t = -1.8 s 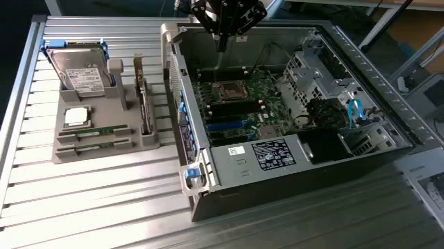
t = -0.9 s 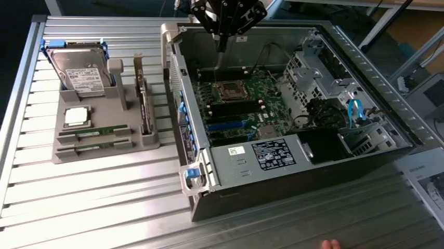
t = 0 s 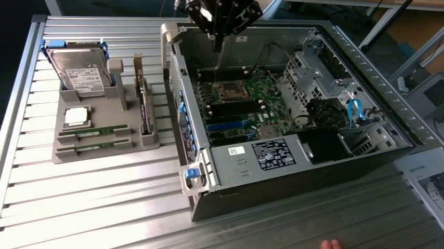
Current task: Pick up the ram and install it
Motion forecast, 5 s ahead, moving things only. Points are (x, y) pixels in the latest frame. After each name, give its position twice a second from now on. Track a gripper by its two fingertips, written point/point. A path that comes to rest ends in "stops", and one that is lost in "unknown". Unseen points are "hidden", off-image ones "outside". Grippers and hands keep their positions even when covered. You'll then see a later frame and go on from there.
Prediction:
black robot gripper: (214, 52)/(219, 52) (209, 52)/(214, 52) (205, 52)/(209, 52) (201, 53)/(205, 53) (196, 53)/(200, 53) (190, 53)/(194, 53) (183, 53)/(187, 53) (175, 53)/(179, 53) (168, 54)/(172, 54) (161, 54)/(166, 54) (153, 54)/(158, 54)

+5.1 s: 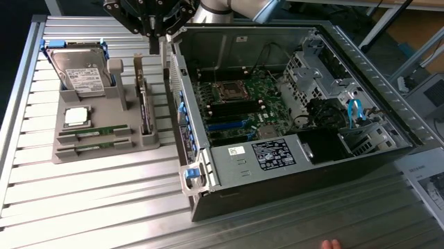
black robot gripper: (152, 54)/(157, 54) (147, 54)/(152, 54) (140, 55)/(145, 55) (132, 55)/(137, 55) (126, 55)/(131, 55) (120, 55)/(125, 55) (114, 56)/(119, 56) (107, 56)/(112, 56) (100, 56)/(105, 56) (92, 57)/(98, 56) (83, 57)/(89, 57)

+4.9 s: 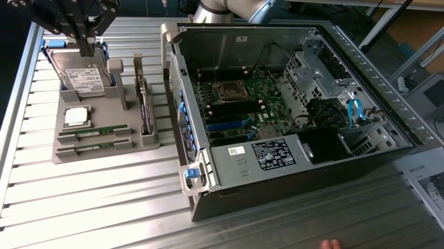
black robot gripper: (85, 57)/(90, 57) (78, 57)/(84, 57) (74, 57)/(79, 57) (70, 57)/(76, 57) (70, 59)/(75, 59) (70, 61)/(75, 61) stops

